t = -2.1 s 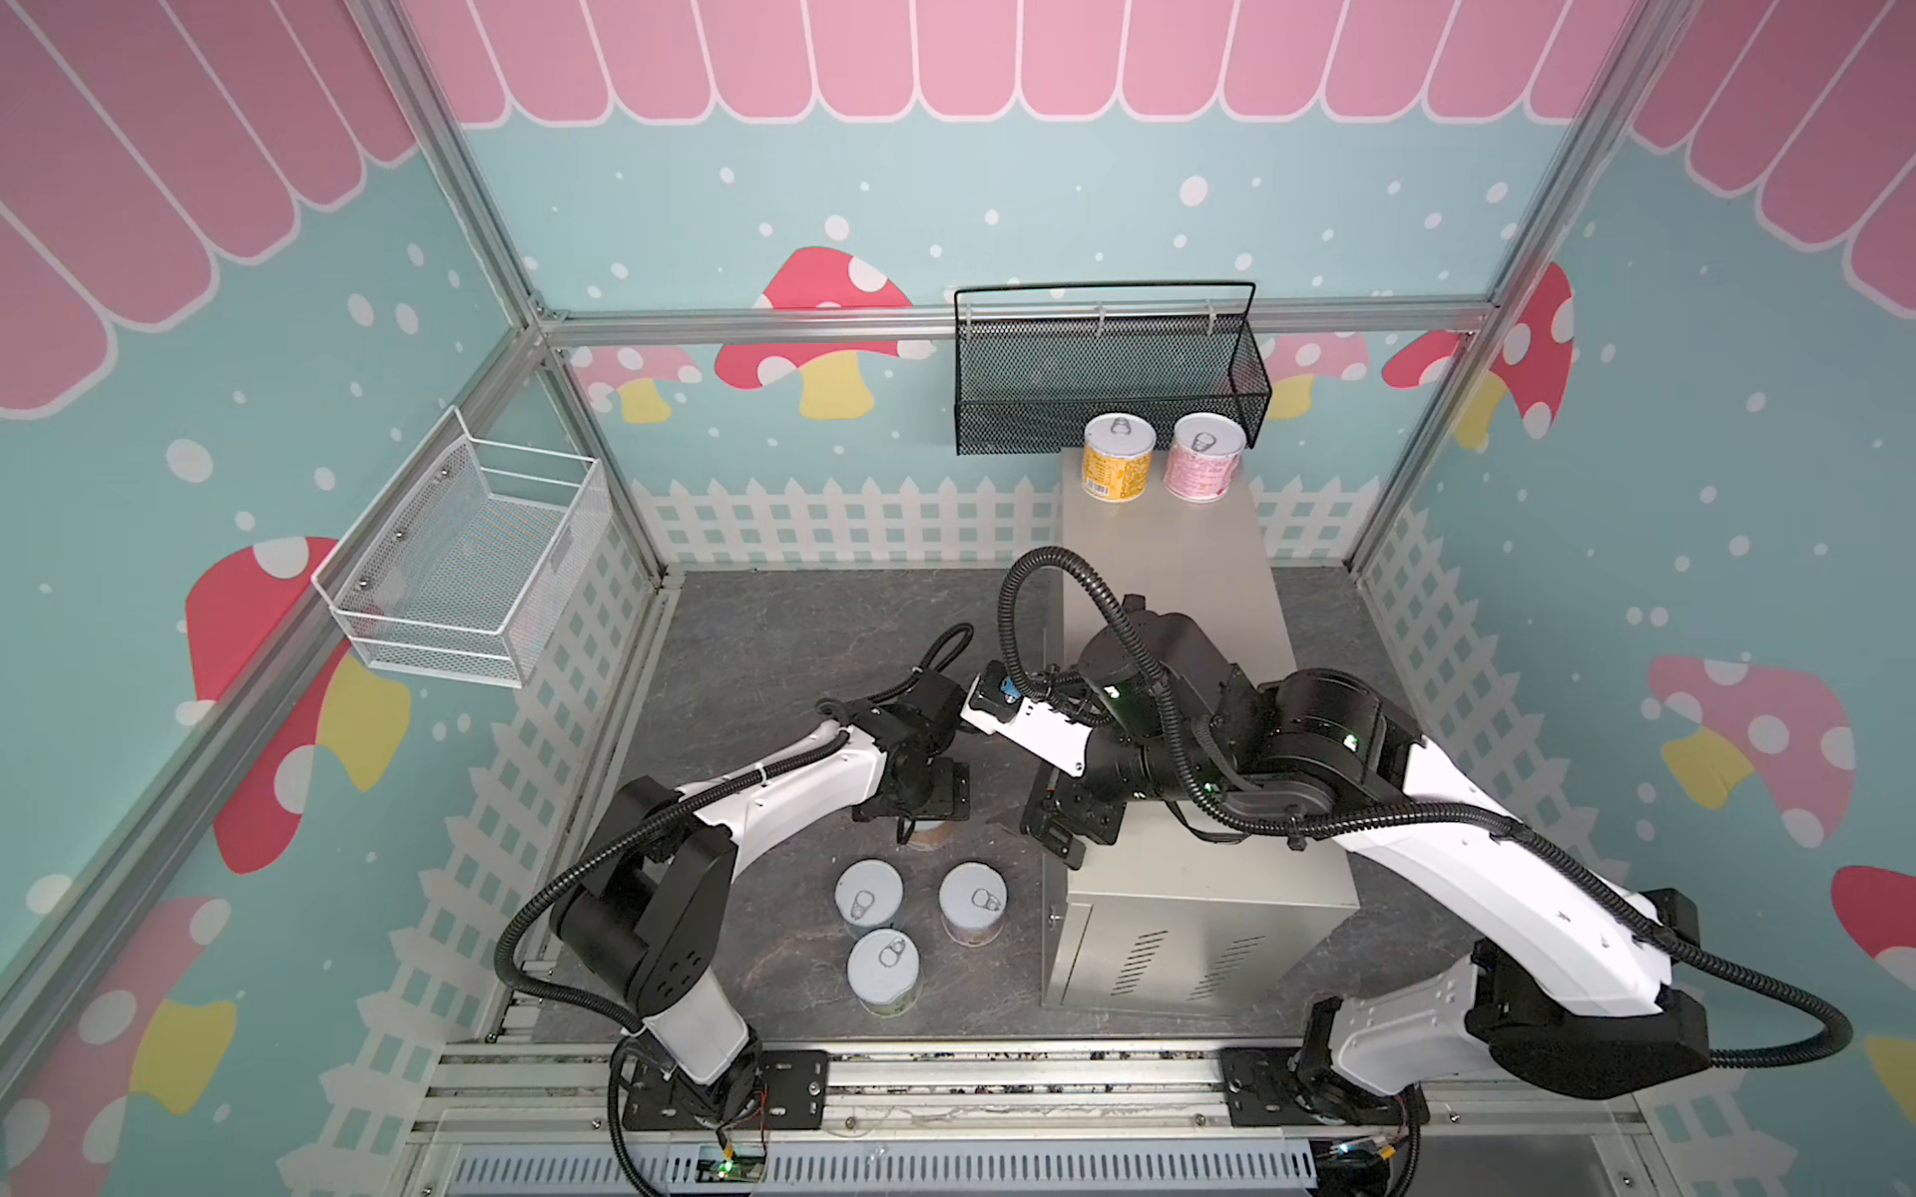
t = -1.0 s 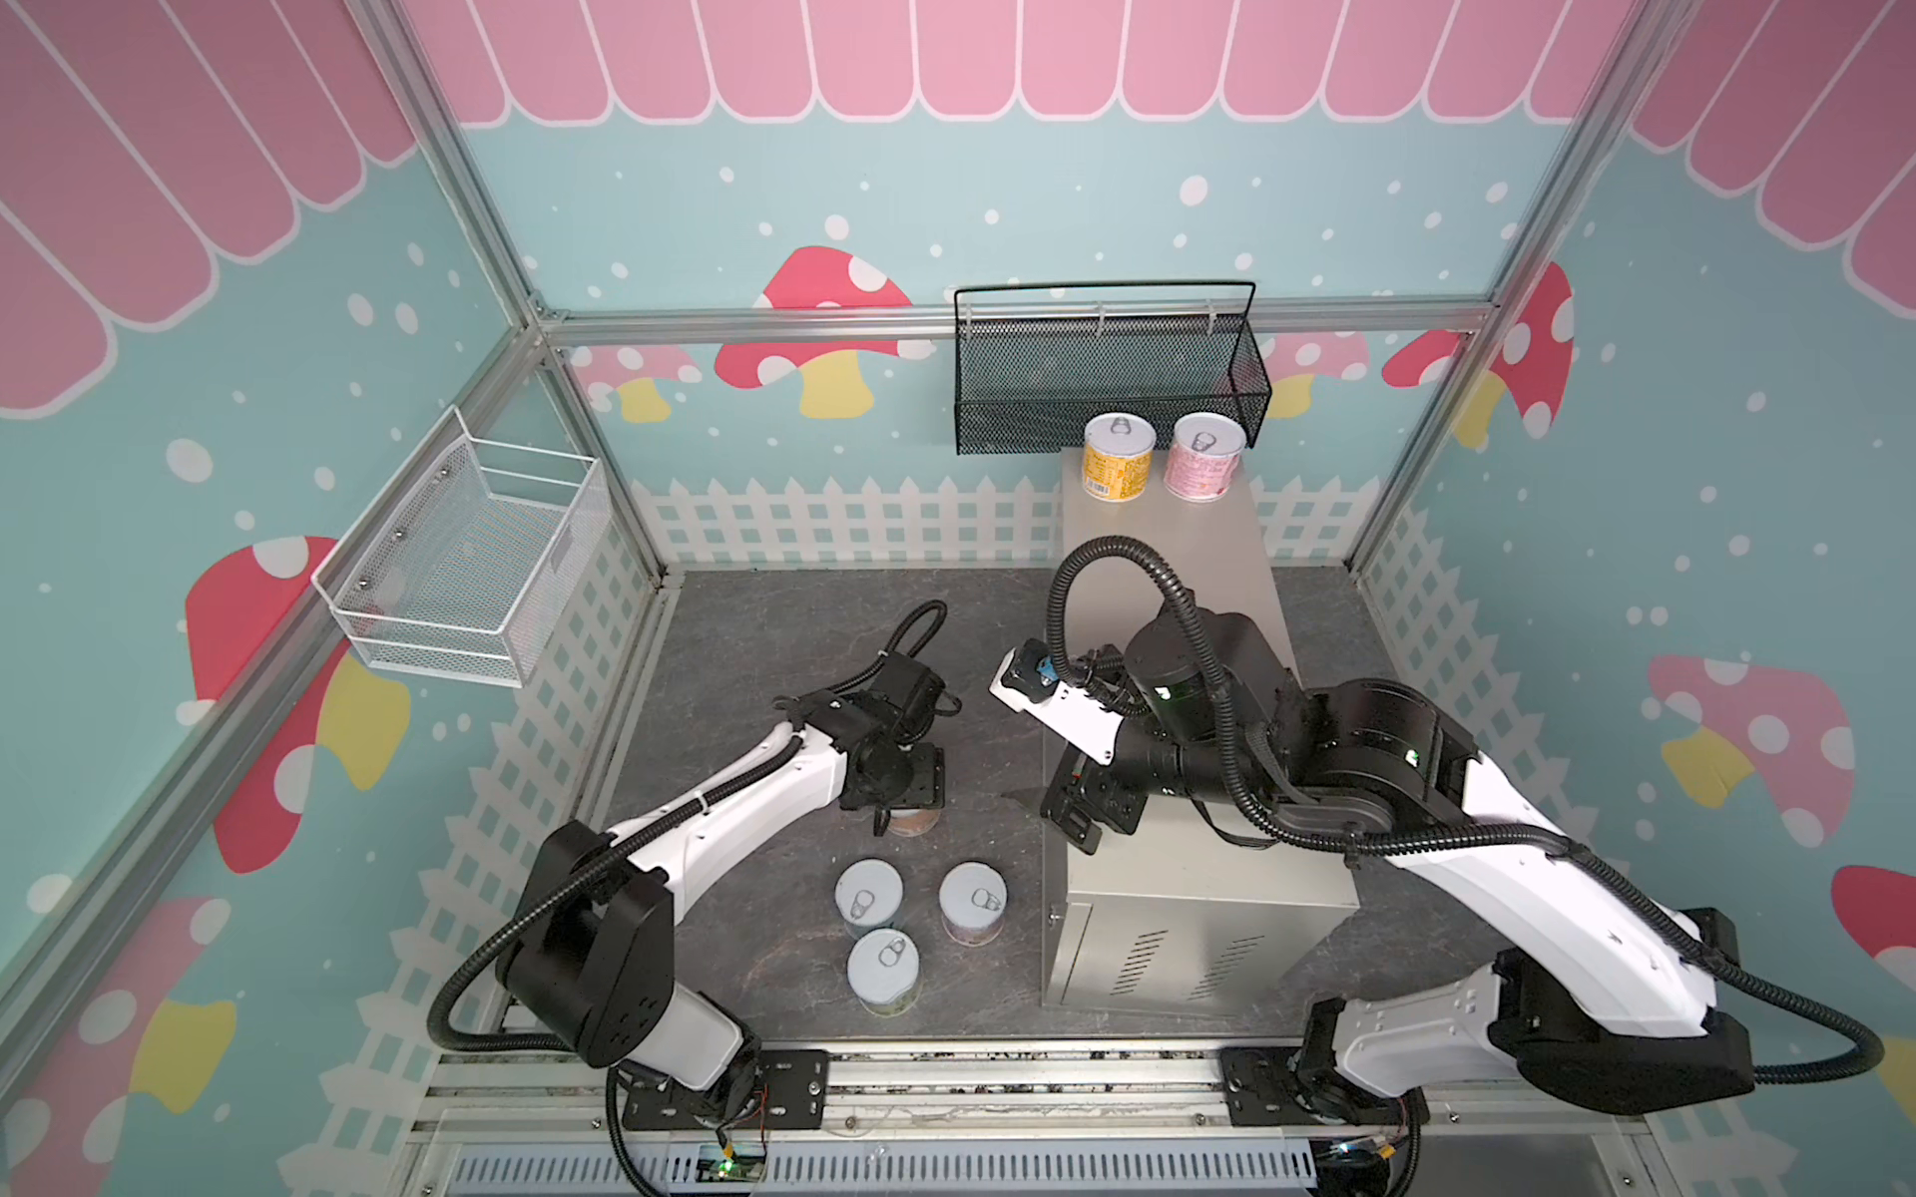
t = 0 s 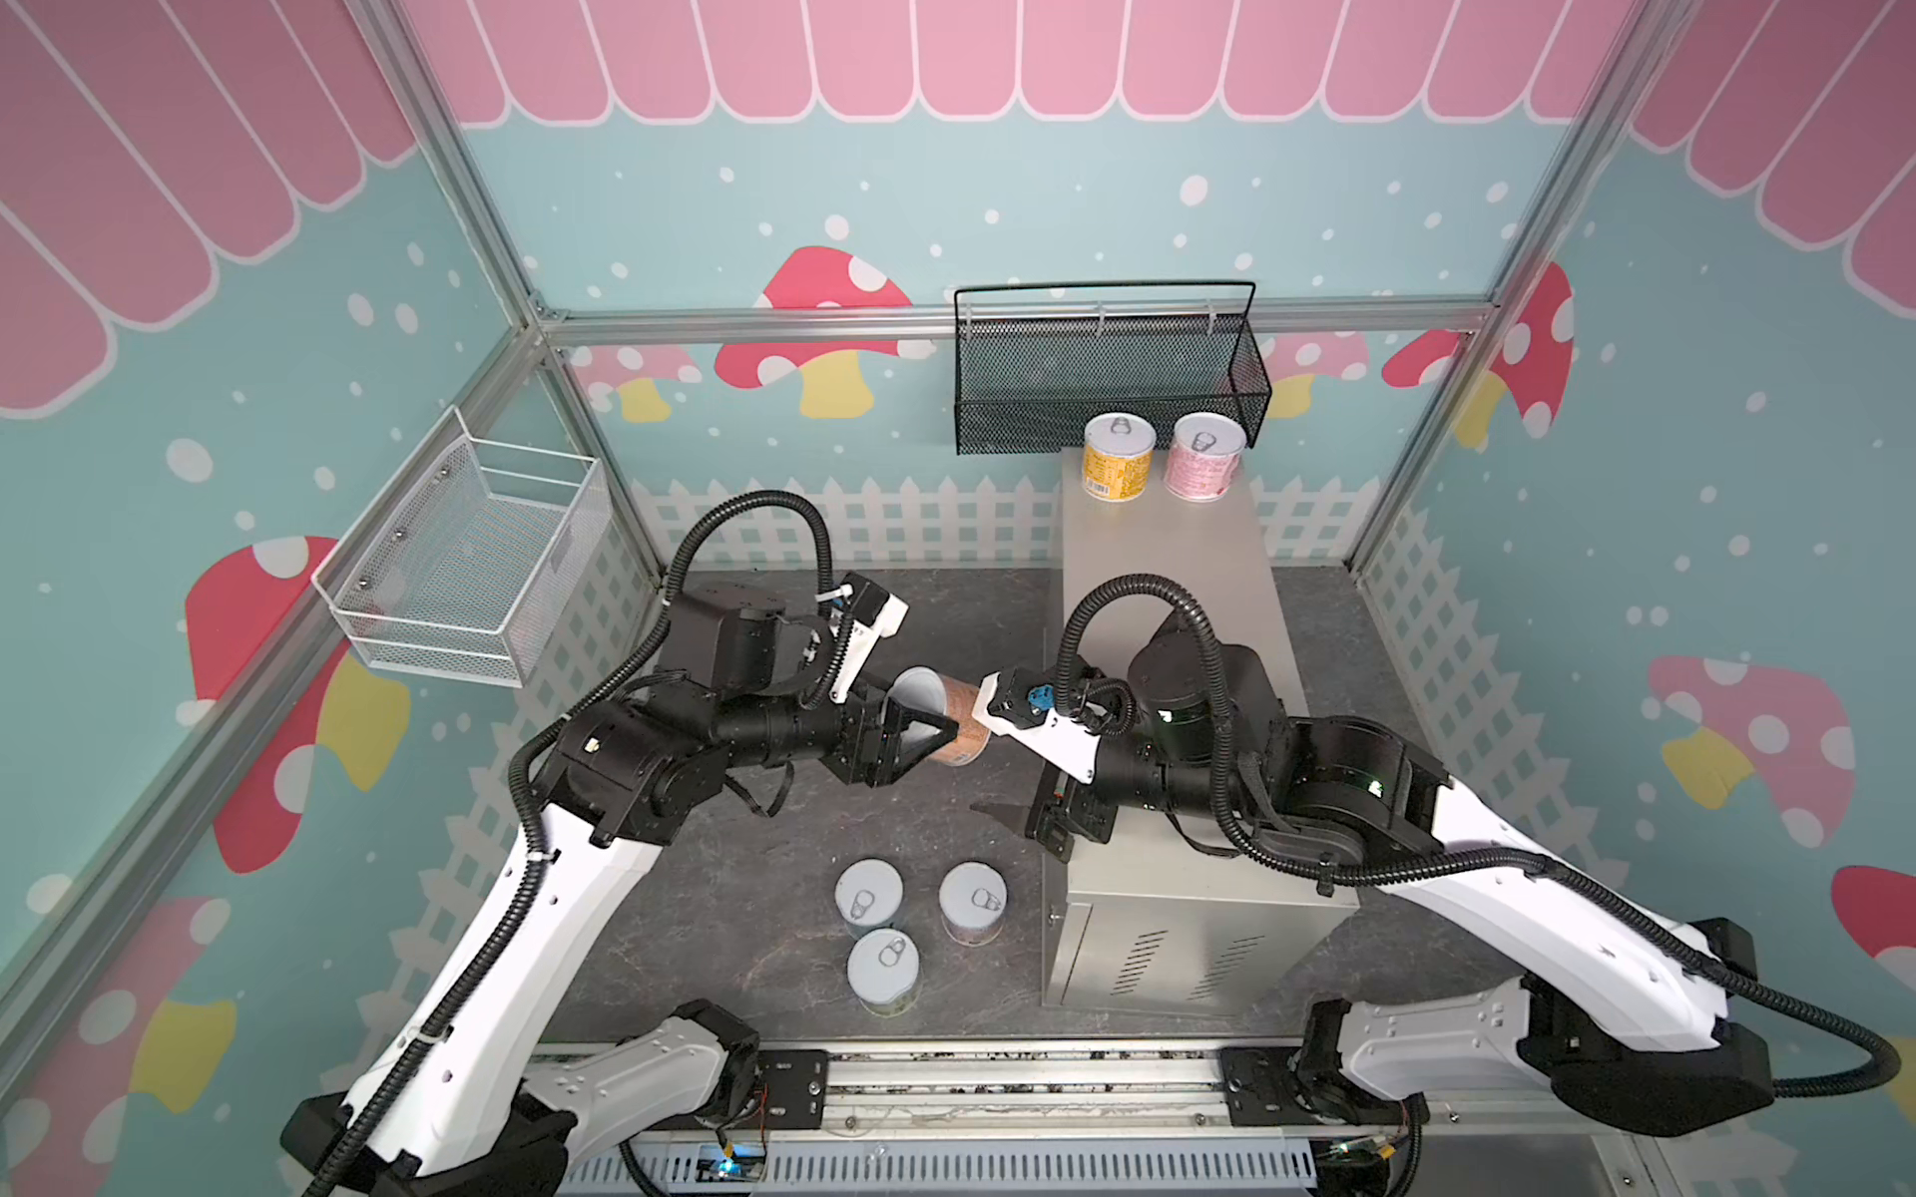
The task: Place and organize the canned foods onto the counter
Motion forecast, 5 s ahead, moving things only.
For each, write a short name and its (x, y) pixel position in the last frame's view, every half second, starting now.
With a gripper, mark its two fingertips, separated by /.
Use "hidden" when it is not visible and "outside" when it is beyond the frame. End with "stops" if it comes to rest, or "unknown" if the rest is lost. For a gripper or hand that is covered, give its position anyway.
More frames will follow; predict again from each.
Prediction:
orange-labelled can: (937, 718) (937, 725) (932, 729) (925, 728) (970, 704) (1050, 666) (1131, 627) (1153, 623) (1168, 622) (1183, 643) (1192, 646)
robot's left gripper: (905, 696)/(950, 728) (909, 698)/(948, 739) (901, 705)/(938, 751) (899, 701)/(937, 746) (900, 687)/(938, 736) (858, 654)/(919, 700) (839, 630)/(909, 660) (956, 637)/(995, 686) (1008, 626)/(1043, 682) (1003, 634)/(1038, 691) (1006, 640)/(1041, 699)
robot's right gripper: (977, 806)/(1015, 696) (964, 786)/(1004, 674) (929, 787)/(965, 678) (912, 773)/(942, 681) (912, 760)/(943, 675) (956, 712)/(1009, 644) (1097, 651)/(1171, 612) (1127, 658)/(1198, 625) (1132, 653)/(1202, 625) (1138, 678)/(1213, 645) (1152, 681)/(1225, 646)

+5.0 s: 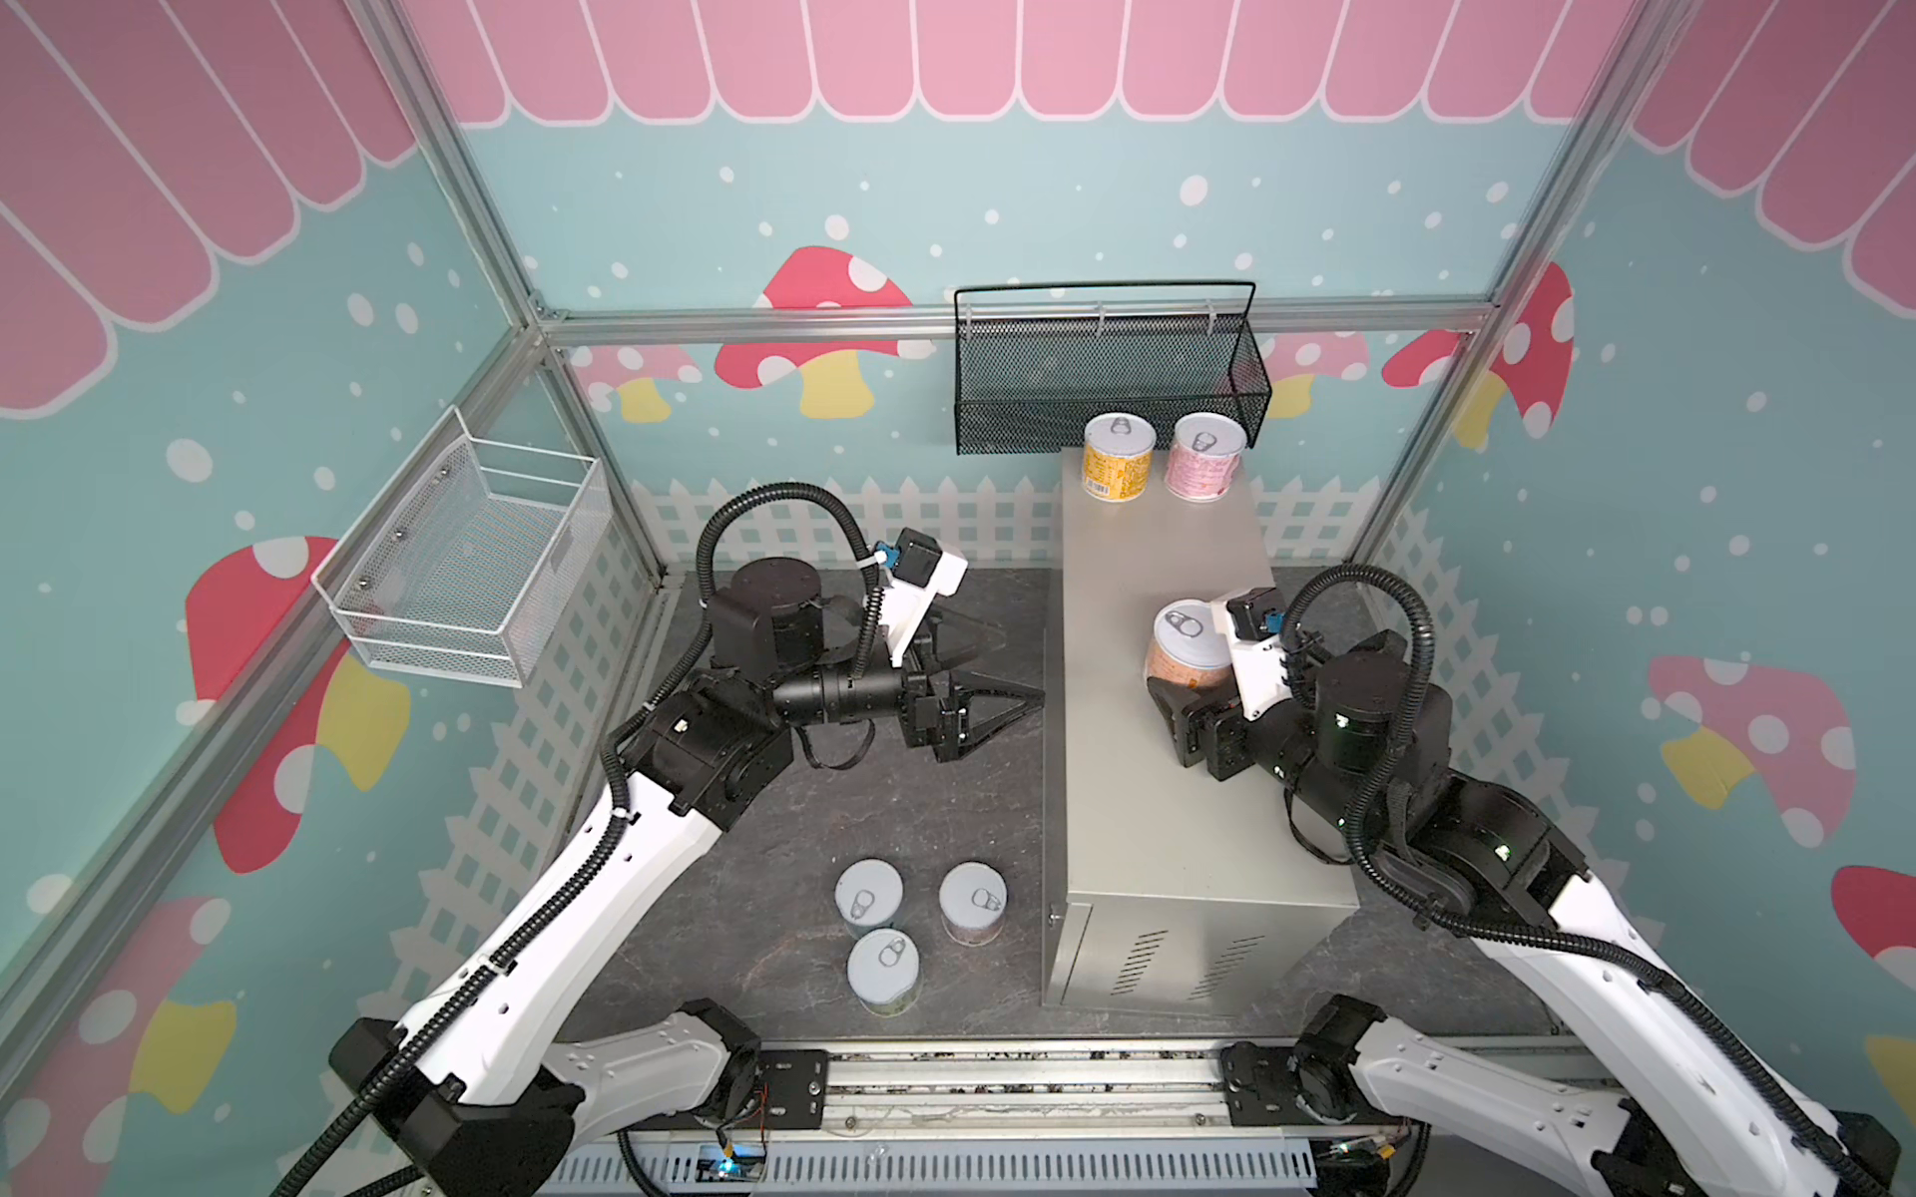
orange-labelled can: (1192, 646) (1200, 605) (1208, 565) (1216, 524) stops
robot's left gripper: (1006, 640)/(1041, 699) (1006, 652)/(1039, 715) (1012, 655)/(1044, 720) (1020, 658)/(1050, 721) (1022, 659)/(1053, 721) (1026, 661)/(1057, 722) (1026, 661)/(1058, 721) (1029, 663)/(1060, 723) (1022, 682)/(1072, 739) (892, 682)/(973, 703) (803, 756)/(890, 747)
robot's right gripper: (1152, 681)/(1225, 646) (1177, 621)/(1245, 599) (1200, 576)/(1260, 554) (1186, 551)/(1243, 528) (1192, 535)/(1248, 514) (1186, 532)/(1240, 510) (1182, 533)/(1244, 508) (1194, 563)/(1273, 532) (1229, 591)/(1315, 552) (1178, 625)/(1247, 565) (1032, 693)/(1082, 609)

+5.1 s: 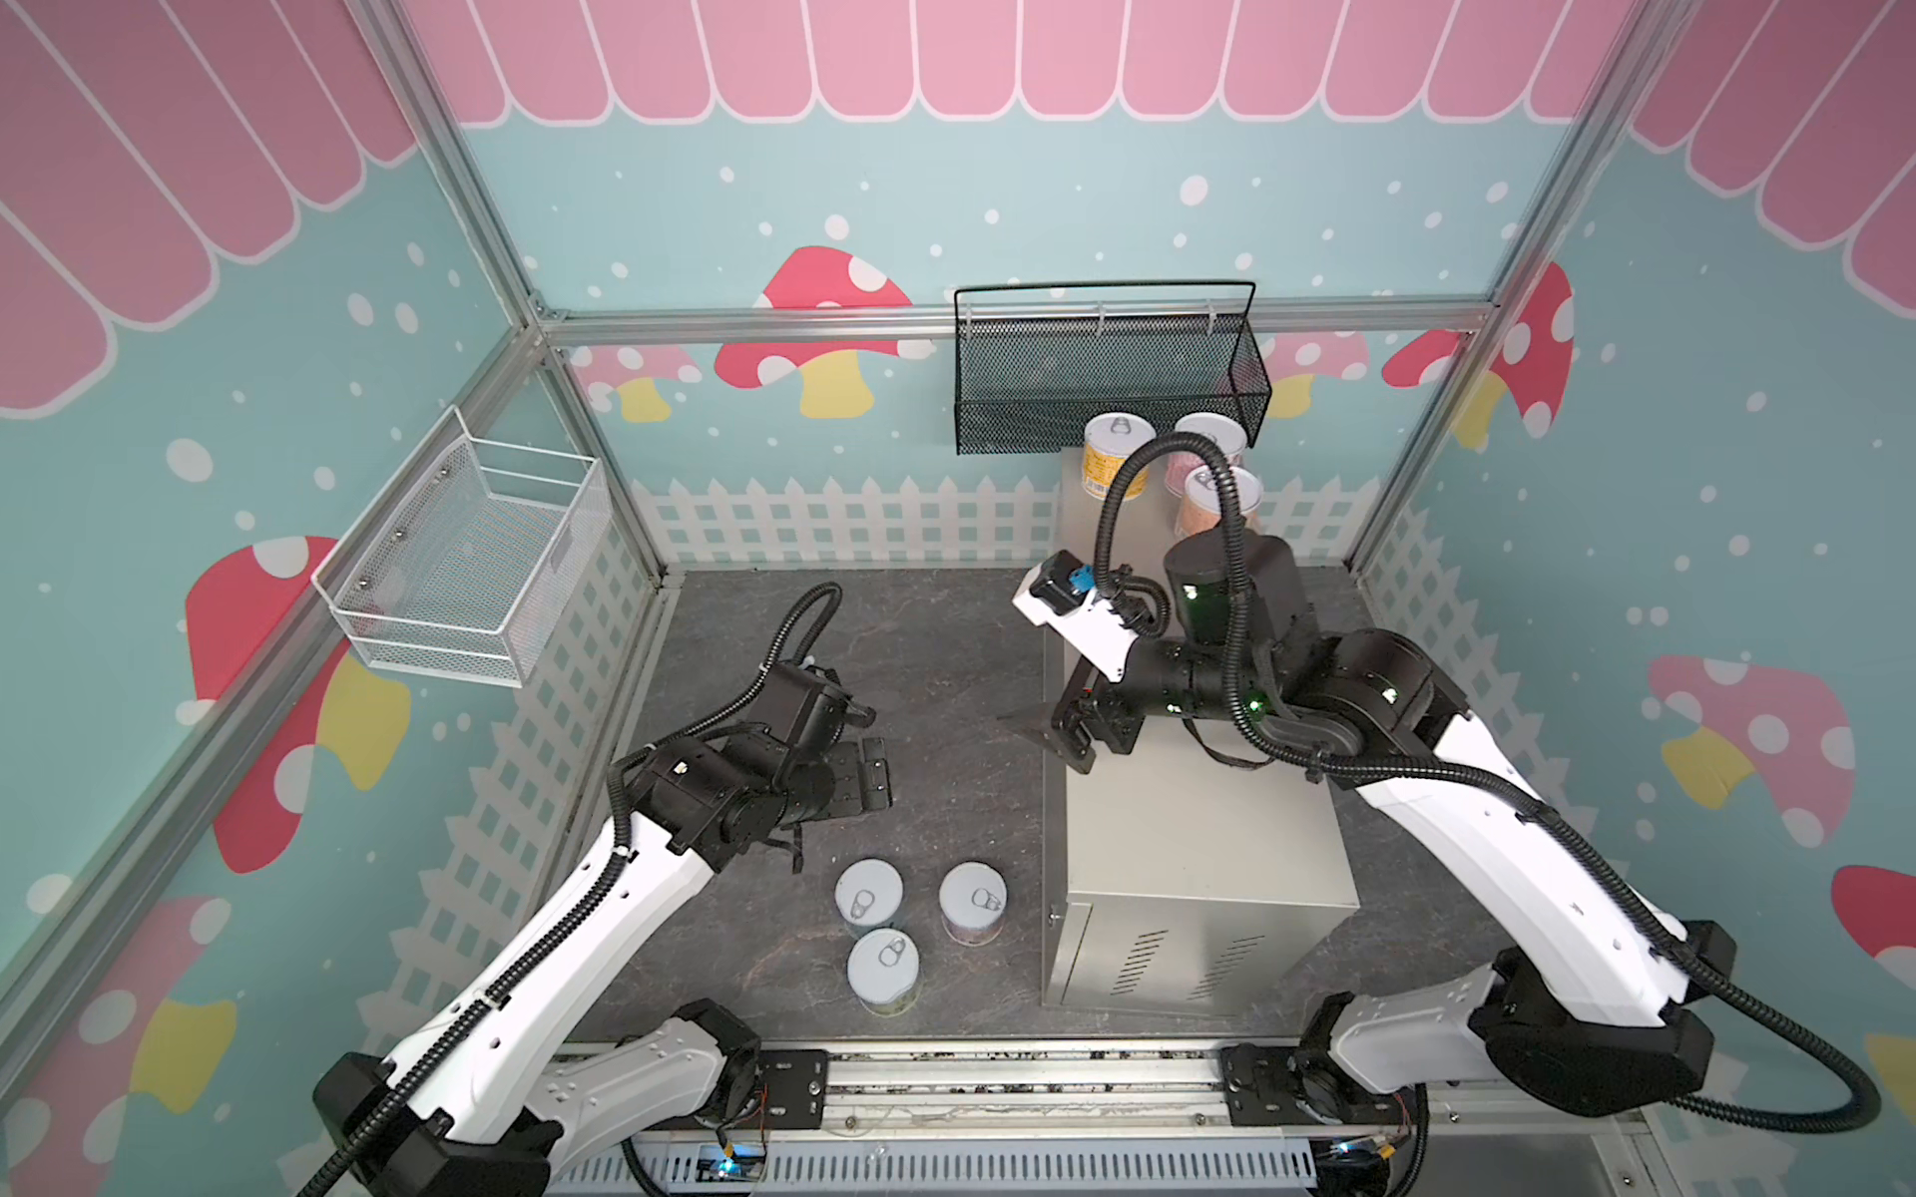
light blue-labelled can: (868, 898) (868, 898) (868, 898) (868, 898) (868, 887) (865, 834) (865, 752) (880, 685) (945, 646) (1036, 637) (1086, 649)
robot's left gripper: (796, 785)/(883, 771) (805, 878)/(888, 853) (827, 908)/(906, 888) (834, 903)/(904, 887) (840, 895)/(900, 883) (837, 832)/(896, 821) (834, 738)/(896, 739) (845, 670)/(906, 691) (910, 623)/(963, 658) (1003, 610)/(1052, 654) (1058, 621)/(1104, 673)
robot's right gripper: (1004, 719)/(1050, 629) (960, 815)/(994, 707) (971, 846)/(1003, 737) (973, 848)/(1009, 742) (981, 831)/(1025, 729) (981, 832)/(1024, 728) (981, 816)/(1026, 712) (1017, 771)/(1080, 673) (1132, 738)/(1222, 661) (1186, 747)/(1284, 679) (1204, 763)/(1300, 693)

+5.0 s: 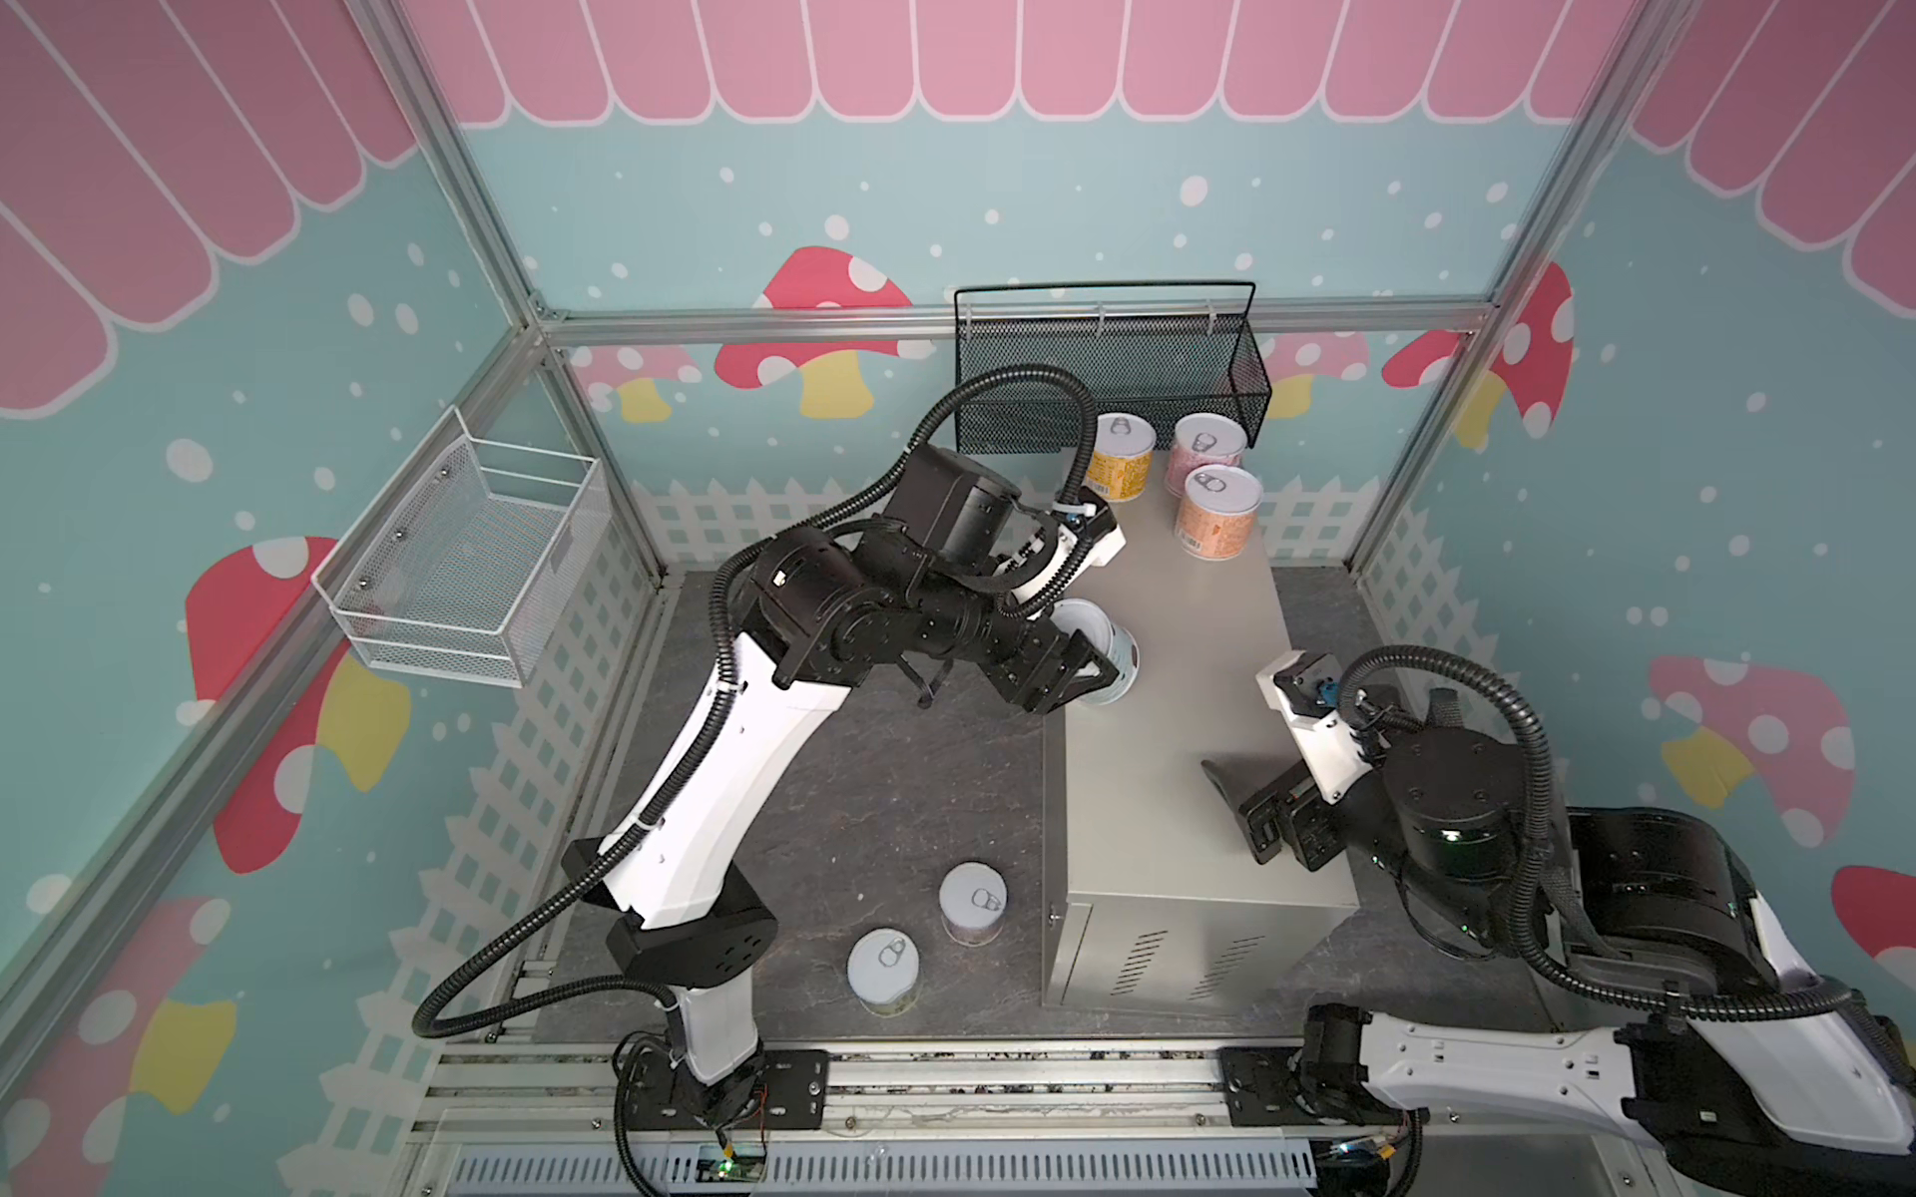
light blue-labelled can: (1090, 649) (1132, 643) (1147, 640) (1156, 635) (1166, 634) (1174, 637) (1173, 637) (1170, 629) (1160, 600) (1143, 574) (1125, 548)
robot's left gripper: (1061, 622)/(1107, 673) (1099, 613)/(1146, 665) (1114, 610)/(1161, 661) (1127, 605)/(1174, 655) (1123, 601)/(1186, 666) (1117, 604)/(1180, 671) (1127, 602)/(1189, 668) (1144, 600)/(1196, 654) (1132, 575)/(1177, 620) (1085, 545)/(1128, 586) (1098, 525)/(1138, 565)

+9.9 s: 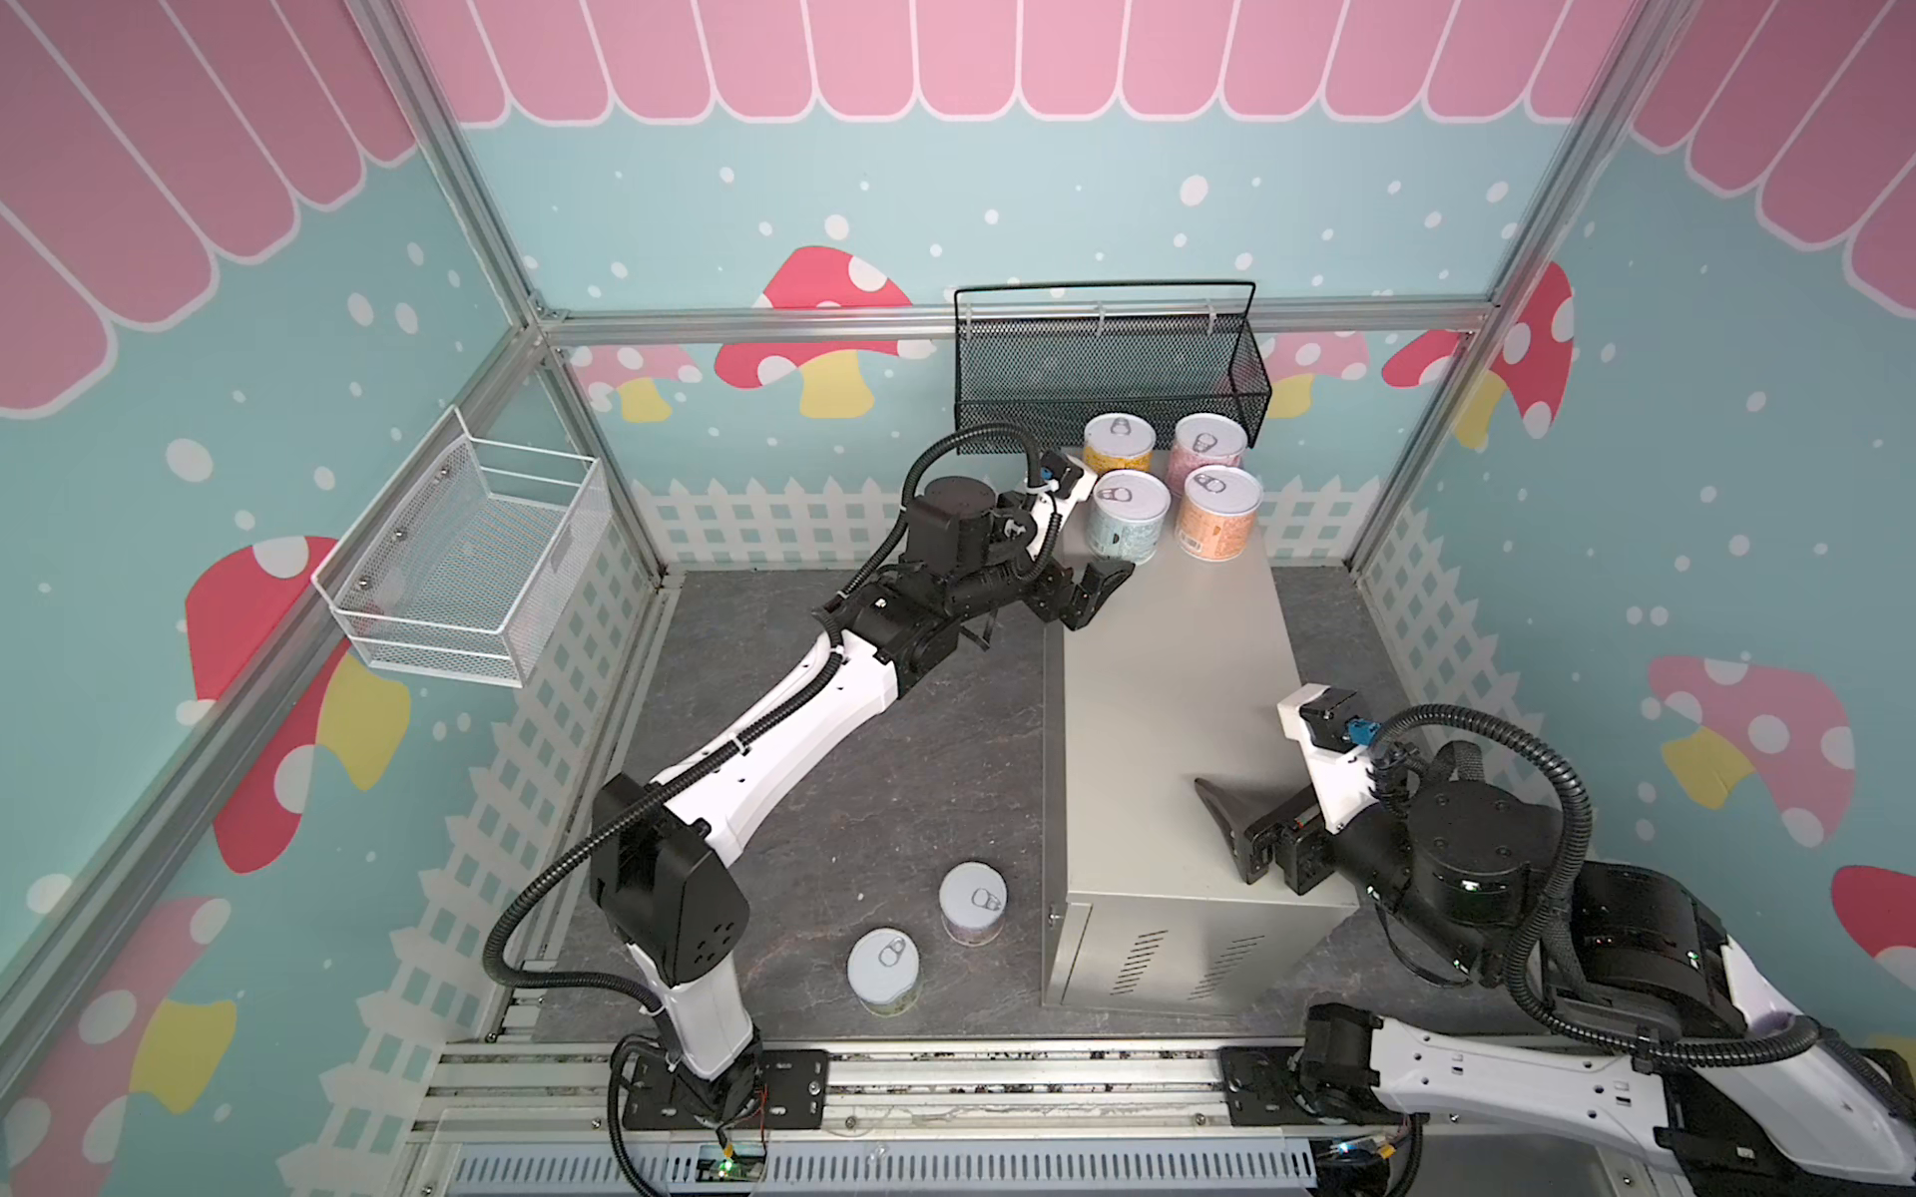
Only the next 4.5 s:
robot's left gripper: (1069, 515)/(1128, 569) (1064, 516)/(1123, 565) (1065, 510)/(1126, 558) (1066, 505)/(1128, 552) (1065, 504)/(1127, 550) (1052, 515)/(1116, 563) (1008, 565)/(1078, 619) (1000, 579)/(1072, 638) stops
robot's right gripper: (1197, 782)/(1289, 723) (1191, 780)/(1283, 720) (1191, 779)/(1283, 719) (1191, 780)/(1283, 721) (1192, 781)/(1283, 721) (1192, 772)/(1287, 718) (1177, 709)/(1284, 661) (1191, 599)/(1303, 560) (1290, 511)/(1398, 488) (1313, 536)/(1391, 522)

